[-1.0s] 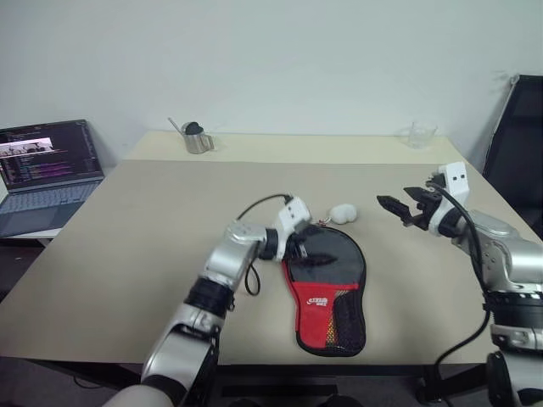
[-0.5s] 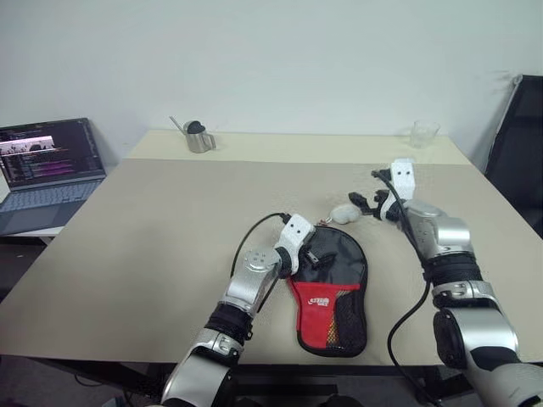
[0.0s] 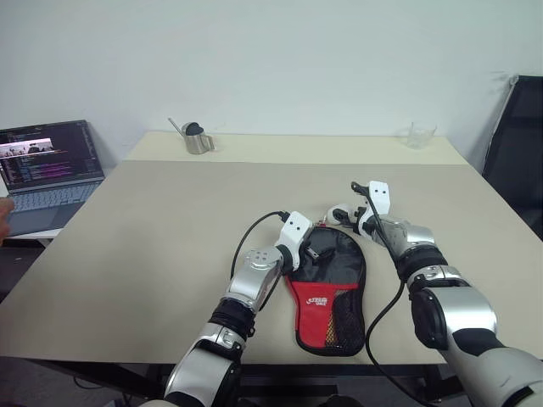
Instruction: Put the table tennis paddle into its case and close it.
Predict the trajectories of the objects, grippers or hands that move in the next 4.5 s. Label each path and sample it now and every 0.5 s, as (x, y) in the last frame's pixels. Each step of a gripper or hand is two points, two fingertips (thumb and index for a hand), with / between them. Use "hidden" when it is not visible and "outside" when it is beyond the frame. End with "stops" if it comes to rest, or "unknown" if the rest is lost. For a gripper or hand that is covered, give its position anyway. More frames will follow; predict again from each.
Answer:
white plush zipper charm: (341, 214) (340, 215) (364, 212) (400, 225) (415, 260) (414, 306) (417, 355) (410, 388) (384, 393) (365, 398)
red and black paddle case: (327, 290) (327, 290) (331, 291) (336, 292) (340, 294) (343, 296) (345, 297) (345, 298) (343, 298) (338, 295)
left gripper: (335, 249)/(333, 253) (334, 249)/(333, 253) (341, 248)/(339, 251) (347, 250)/(345, 253) (351, 253)/(350, 256) (354, 255)/(353, 258) (357, 256)/(355, 260) (357, 257)/(355, 261) (355, 259)/(353, 262) (347, 259)/(345, 263)
right gripper: (333, 212)/(346, 209) (330, 213)/(336, 211) (356, 210)/(362, 207) (393, 224)/(399, 221) (409, 260)/(416, 255) (410, 310)/(418, 298) (413, 363)/(422, 347) (419, 391)/(425, 368) (421, 380)/(425, 349) (427, 342)/(427, 308)
human hand on the left: (7, 199)/(14, 205) outside (8, 213)/(24, 219) outside outside outside outside outside outside outside

